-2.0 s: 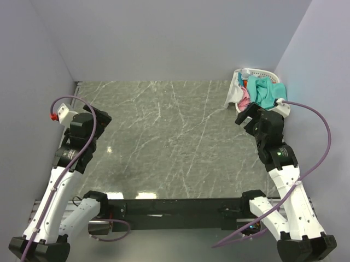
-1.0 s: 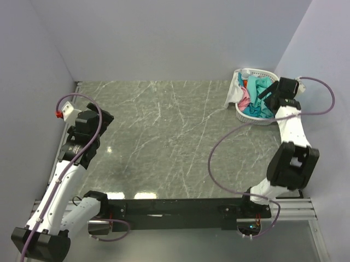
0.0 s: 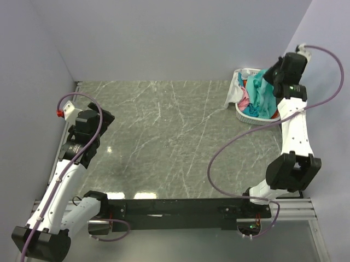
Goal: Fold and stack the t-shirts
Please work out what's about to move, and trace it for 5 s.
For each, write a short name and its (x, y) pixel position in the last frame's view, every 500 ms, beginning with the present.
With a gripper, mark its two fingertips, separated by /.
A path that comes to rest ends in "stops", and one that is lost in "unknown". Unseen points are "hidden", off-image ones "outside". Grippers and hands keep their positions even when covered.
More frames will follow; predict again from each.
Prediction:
teal t-shirt: (262, 93) (236, 67) (171, 113) (167, 141) (176, 147) (176, 147) (172, 124) (172, 133) (169, 136) (165, 122) (163, 121)
robot's left gripper: (95, 128)/(108, 112) (95, 129)/(108, 113) (95, 133)/(107, 118) (103, 147)/(117, 132) (121, 156)/(133, 145) (130, 146)/(130, 146) (111, 112)/(111, 112) (76, 110)/(76, 110) (98, 111)/(108, 100) (99, 127)/(111, 113) (89, 142)/(99, 126)
robot's right gripper: (268, 73)/(268, 73) (244, 14)/(244, 14) (200, 32)/(200, 32) (213, 128)/(213, 128) (212, 125)/(212, 125) (213, 125)/(213, 125) (231, 103)/(231, 103) (256, 106)/(256, 106) (220, 88)/(221, 88) (209, 99)/(224, 102) (183, 134)/(197, 131)

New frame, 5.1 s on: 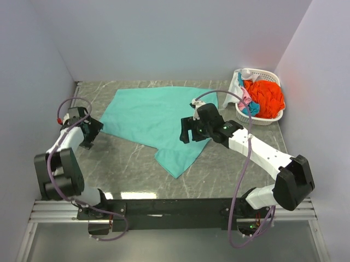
teal t-shirt: (163, 121) (163, 121) (163, 121) (163, 121) (164, 124) (164, 127) (164, 127) (164, 125) (165, 112) (164, 98) (163, 120)
robot's left gripper: (93, 144)/(101, 129) (96, 134)/(101, 126) (98, 131)/(100, 128) (99, 130)/(99, 130) (100, 143)/(100, 143) (100, 152)/(100, 152) (100, 152)/(100, 152) (100, 151)/(100, 151) (104, 125)/(104, 125) (95, 82)/(95, 82) (62, 63)/(62, 63)
robot's right gripper: (181, 138)/(195, 135) (183, 143)/(197, 139) (185, 143)/(199, 140) (182, 149)/(195, 144) (181, 160)/(193, 154) (186, 177)/(199, 170) (189, 180)/(199, 175) (196, 175)/(196, 175) (203, 128)/(203, 128) (226, 83)/(226, 83) (267, 74)/(267, 74)

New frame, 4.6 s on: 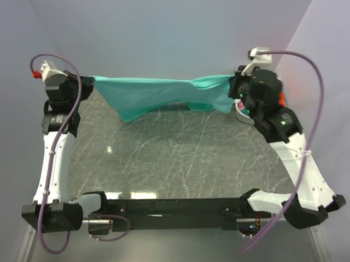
teal t-shirt: (163, 96) (163, 124) (163, 152) (159, 153) (163, 148) (163, 150) (162, 153) stops
robot's left gripper: (92, 78)/(92, 78) (55, 64)/(55, 64) (63, 74)/(63, 74) (110, 105)/(110, 105) (117, 104)/(117, 104) (113, 112)/(113, 112) (110, 121)/(110, 121) (109, 125)/(109, 125) (102, 130)/(109, 122) (98, 131)/(110, 117) (97, 138)/(109, 123)
robot's right gripper: (231, 78)/(231, 78) (274, 79)/(274, 79) (269, 94)/(269, 94) (211, 95)/(211, 95) (201, 103)/(201, 103) (206, 113)/(206, 113) (208, 129)/(208, 129) (205, 146)/(205, 146) (199, 156)/(208, 154) (183, 152)/(192, 147) (174, 152)/(181, 149)

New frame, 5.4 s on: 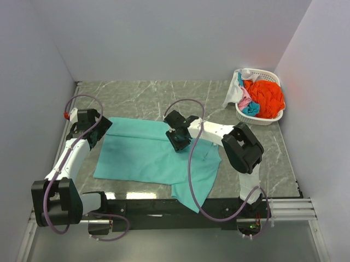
teal t-shirt: (161, 155) (161, 155) (161, 155) (161, 155) (161, 155) (162, 155) (166, 149) (169, 137) stops
robot's left gripper: (97, 139)/(108, 124) (96, 139)/(108, 125) (96, 139)/(108, 124) (97, 138)/(108, 123) (105, 133)/(115, 119) (111, 135)/(121, 121) (113, 132)/(123, 118) (117, 121)/(127, 108) (111, 125)/(121, 111) (103, 156)/(113, 140) (108, 163)/(111, 157)
robot's right gripper: (176, 151)/(181, 149) (178, 147)/(178, 147) (174, 148)/(174, 148) (167, 148)/(178, 144) (187, 144)/(200, 143) (190, 146)/(203, 146) (196, 136)/(208, 138) (197, 120)/(208, 122) (199, 121)/(213, 123) (202, 134)/(216, 136) (203, 138)/(218, 140)

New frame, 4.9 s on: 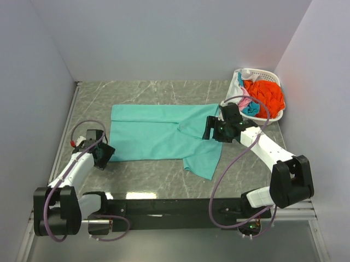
teal t-shirt: (170, 135) (170, 135) (170, 135) (170, 135) (169, 135) (168, 135) (167, 130) (167, 126) stops
robot's left gripper: (106, 164)/(112, 154) (110, 162)/(111, 159) (110, 159)/(110, 159) (111, 156)/(111, 156) (108, 157)/(108, 157) (109, 154)/(109, 154) (111, 139)/(111, 139) (112, 126)/(112, 126) (114, 121)/(114, 121) (109, 121)/(119, 107) (120, 105)/(130, 93)
robot's right gripper: (203, 138)/(218, 140) (204, 140)/(218, 142) (190, 166)/(204, 161) (198, 179)/(208, 175) (204, 179)/(204, 179) (205, 168)/(205, 168) (206, 140)/(206, 140) (206, 120)/(206, 120) (205, 109)/(205, 109) (202, 110)/(213, 109) (192, 129)/(207, 130)

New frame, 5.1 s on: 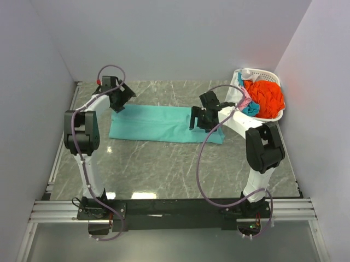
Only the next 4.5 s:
teal t-shirt: (167, 124) (168, 129) (174, 138) (177, 144) stops
robot's left gripper: (125, 108)/(135, 96) (127, 127)/(137, 115) (148, 158)/(158, 146) (167, 177)/(179, 166) (165, 177)/(180, 168) (148, 181)/(164, 172) (145, 192)/(156, 186) (152, 195)/(156, 193) stops
robot's right gripper: (191, 129)/(205, 131) (189, 122)/(203, 125) (178, 106)/(191, 109) (162, 108)/(174, 109) (164, 106)/(177, 106) (176, 109)/(192, 110) (192, 149)/(208, 151) (194, 161)/(209, 162) (191, 185)/(206, 182) (191, 196)/(201, 194)

